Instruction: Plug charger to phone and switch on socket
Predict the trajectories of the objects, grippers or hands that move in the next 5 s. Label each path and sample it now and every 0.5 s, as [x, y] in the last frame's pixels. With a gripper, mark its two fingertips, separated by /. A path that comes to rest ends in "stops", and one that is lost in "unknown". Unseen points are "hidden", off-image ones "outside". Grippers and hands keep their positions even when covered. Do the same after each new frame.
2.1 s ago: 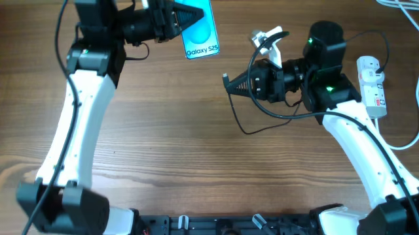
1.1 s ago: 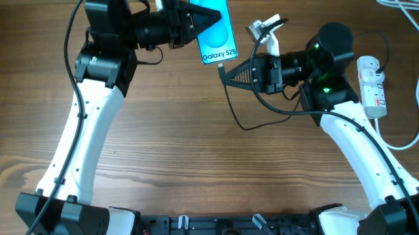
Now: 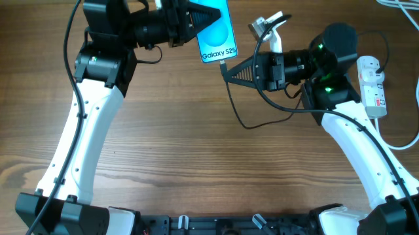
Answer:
robot's left gripper: [218, 15]/[218, 15] [218, 12]/[219, 11] [218, 12]/[219, 12] [218, 13]/[219, 13] [219, 14]/[219, 13] [220, 14]/[220, 13] [219, 13]/[220, 13] [221, 14]/[221, 14] [220, 18]/[220, 18] [219, 21]/[219, 21] [220, 23]/[220, 23]
robot's right gripper: [225, 77]/[225, 77] [225, 77]/[225, 76] [226, 78]/[226, 78] [226, 77]/[225, 77] [225, 76]/[225, 76] [225, 76]/[225, 76] [226, 76]/[226, 76] [225, 75]/[225, 75] [223, 76]/[223, 76] [221, 76]/[221, 76] [223, 66]/[222, 66]

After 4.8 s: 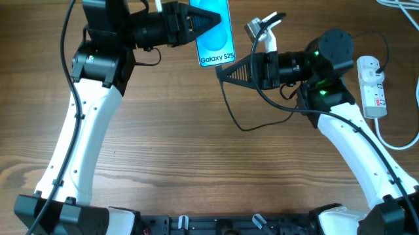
blue Galaxy S25 phone: [213, 25] [219, 35] [219, 27] [219, 26] [216, 29] [215, 29] [219, 38] [219, 41] [223, 51] [238, 79] [235, 95]
black charging cable: [300, 98] [301, 101] [302, 99] [302, 99] [300, 99] [300, 99] [300, 101] [300, 102] [302, 103] [309, 106] [314, 106]
robot's left gripper: [219, 21]/[219, 20] [226, 31]/[226, 31] [224, 21]/[225, 21] [224, 20]/[224, 20] [223, 24]/[223, 24] [221, 24]/[221, 24] [226, 37]/[227, 37] [227, 38]/[227, 38] [196, 51]/[217, 40] [153, 67]/[185, 55] [157, 83]/[187, 73]
robot's right gripper: [221, 74]/[221, 74] [230, 55]/[227, 53] [230, 80]/[226, 76] [223, 77]/[223, 77] [219, 79]/[219, 79] [219, 77]/[219, 77] [223, 60]/[221, 55] [222, 61]/[222, 61] [220, 69]/[220, 70] [244, 91]/[245, 91] [231, 104]/[231, 104]

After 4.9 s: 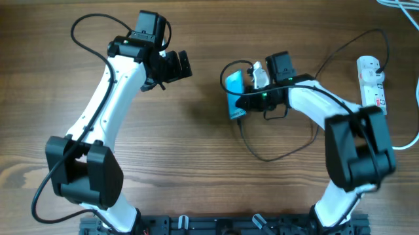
blue Galaxy S25 phone: [236, 95] [233, 96] [230, 97] stops
robot's right gripper: [236, 105]/[237, 105] [226, 106]/[226, 106] [225, 107]/[230, 109] [228, 100]/[240, 106] [257, 95]/[277, 101] [330, 86]/[361, 100] [370, 97]/[398, 118] [373, 89]/[398, 109] [407, 98]/[410, 102] [395, 91]/[403, 97] [385, 89]/[393, 94]

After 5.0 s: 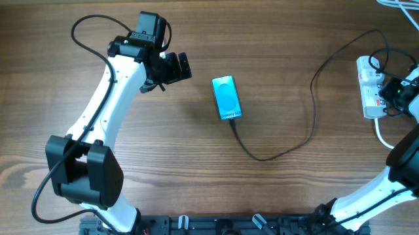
white power strip: [372, 87] [372, 87] [372, 87] [371, 87] [370, 87] [367, 88] [363, 90] [351, 93] stops
robot's right gripper: [385, 89]/[393, 94] [384, 84]/[393, 90] [383, 87]/[391, 93] [381, 87]/[391, 94] [381, 83]/[390, 91] [377, 85]/[385, 92] [372, 86]/[387, 98] [360, 88]/[383, 105] [365, 92]/[381, 104] [358, 89]/[375, 102] [358, 88]/[380, 102]

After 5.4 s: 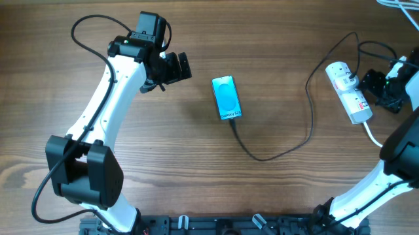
white power strip: [349, 93] [344, 93] [342, 94] [343, 94] [343, 94] [342, 94] [342, 94] [342, 94] [345, 93] [353, 92] [363, 92]
robot's right gripper: [357, 87]/[382, 102] [353, 89]/[377, 105] [349, 93]/[371, 109] [360, 89]/[381, 107] [352, 89]/[374, 105] [350, 91]/[371, 107] [349, 91]/[371, 108] [350, 94]/[373, 113] [333, 99]/[361, 106] [348, 102]/[374, 114] [360, 95]/[387, 110]

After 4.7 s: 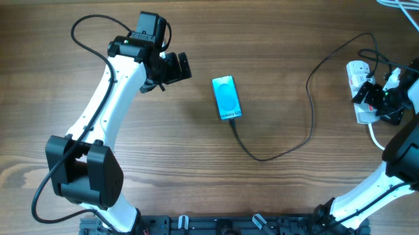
robot's left gripper: [157, 83]/[187, 74] [157, 83]/[187, 74] [156, 83]/[187, 74] [155, 82]/[186, 73] [145, 75]/[174, 66] [130, 132]/[151, 119] [121, 138]/[142, 125] [105, 127]/[137, 122] stops
robot's right gripper: [353, 101]/[379, 117] [370, 83]/[399, 98] [374, 75]/[404, 90] [374, 75]/[404, 90] [374, 75]/[404, 90] [374, 75]/[404, 90] [374, 75]/[404, 90] [374, 75]/[404, 90] [374, 75]/[404, 90] [374, 75]/[404, 90] [364, 42]/[401, 51]

